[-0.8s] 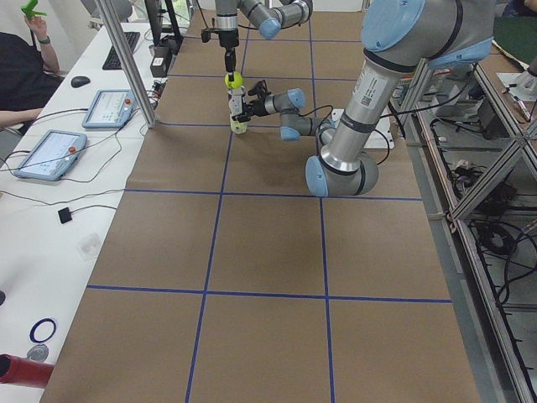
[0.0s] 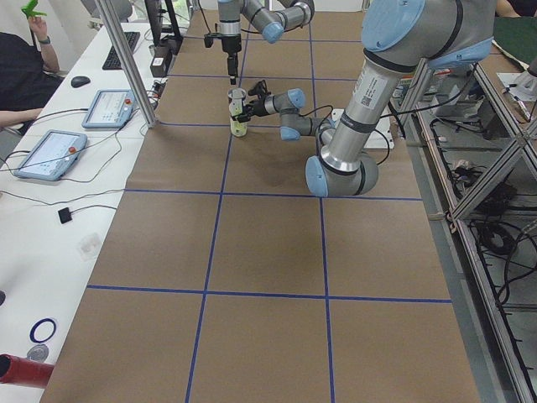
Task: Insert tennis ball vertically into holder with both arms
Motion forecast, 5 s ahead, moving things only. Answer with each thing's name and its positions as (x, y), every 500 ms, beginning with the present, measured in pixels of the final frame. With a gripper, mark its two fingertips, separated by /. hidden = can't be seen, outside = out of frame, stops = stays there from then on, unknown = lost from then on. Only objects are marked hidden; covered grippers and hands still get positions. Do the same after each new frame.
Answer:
robot's left gripper: (233, 118)/(240, 110) (233, 120)/(242, 110) (233, 120)/(242, 110) (235, 121)/(243, 111) (241, 126)/(251, 116) (257, 143)/(268, 132) (247, 165)/(256, 150) (214, 192)/(224, 174) (197, 226)/(205, 202) (199, 261)/(203, 233) (214, 281)/(215, 252)
robot's right gripper: (233, 85)/(235, 78) (234, 84)/(235, 77) (234, 83)/(235, 77) (234, 83)/(236, 76) (237, 81)/(238, 75) (237, 68)/(239, 63) (236, 45)/(237, 41) (239, 32)/(238, 27) (246, 20)/(244, 14) (250, 17)/(249, 10) (252, 3)/outside

